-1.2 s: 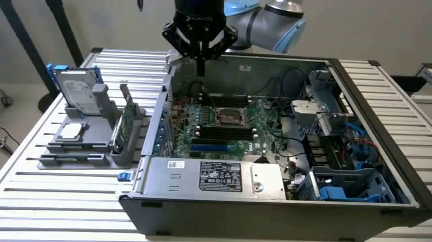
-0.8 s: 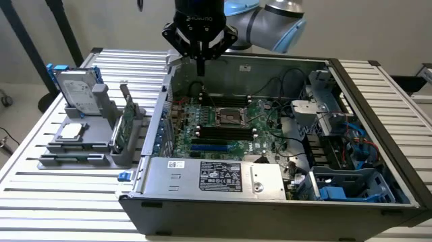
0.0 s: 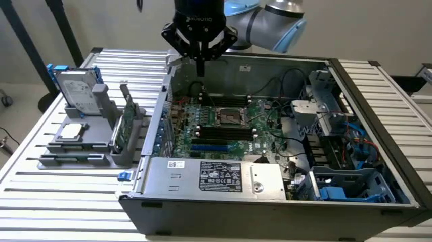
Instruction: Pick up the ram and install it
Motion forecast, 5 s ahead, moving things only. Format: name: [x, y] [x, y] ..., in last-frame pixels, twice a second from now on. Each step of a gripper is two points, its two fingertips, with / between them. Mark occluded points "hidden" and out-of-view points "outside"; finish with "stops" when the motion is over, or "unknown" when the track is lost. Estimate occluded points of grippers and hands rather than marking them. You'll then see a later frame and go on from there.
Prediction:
gripper: [199, 75]/[199, 75] [191, 79]/[190, 79] [179, 80]/[178, 80] [167, 80]/[166, 80] [155, 81]/[155, 81] [143, 82]/[143, 82] [132, 83]/[131, 83] [120, 85]/[120, 85] [109, 88]/[109, 88] [99, 91]/[98, 91] [88, 93]/[88, 93]

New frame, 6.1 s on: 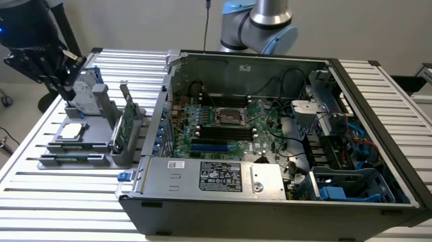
gripper: [68, 98]/[68, 98] [60, 101]/[59, 101] [51, 103]/[51, 103] [48, 105]/[47, 105] [47, 107]/[47, 107] stops

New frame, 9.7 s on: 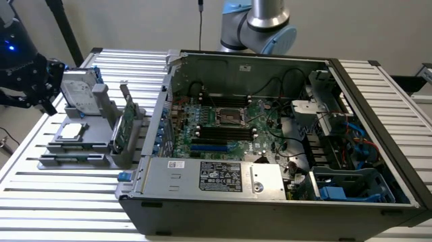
gripper: [51, 113]/[50, 114] [51, 114]/[50, 114] [51, 115]/[51, 115] [51, 115]/[51, 115] [51, 116]/[51, 116] [51, 116]/[51, 117] [51, 117]/[51, 118] [50, 121]/[50, 121] [53, 124]/[52, 125] [57, 126]/[53, 133] [61, 126]/[52, 140]

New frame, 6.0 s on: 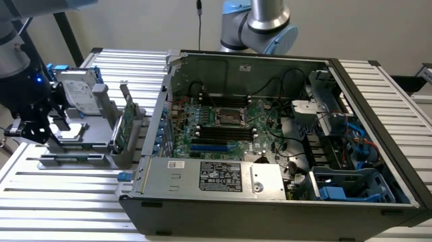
gripper: [65, 132]/[56, 147] [66, 135]/[58, 149] [68, 137]/[60, 152] [70, 140]/[62, 155] [71, 143]/[63, 157] [73, 146]/[65, 160] [74, 148]/[66, 163] [75, 150]/[67, 165] stops

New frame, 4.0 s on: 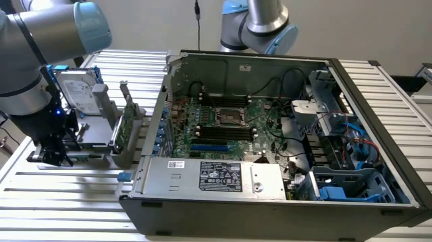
gripper: [75, 152]/[68, 166] [76, 152]/[70, 166] [76, 152]/[70, 166] [77, 151]/[71, 166] [77, 151]/[71, 165] [78, 152]/[72, 166] [78, 154]/[75, 163] stops

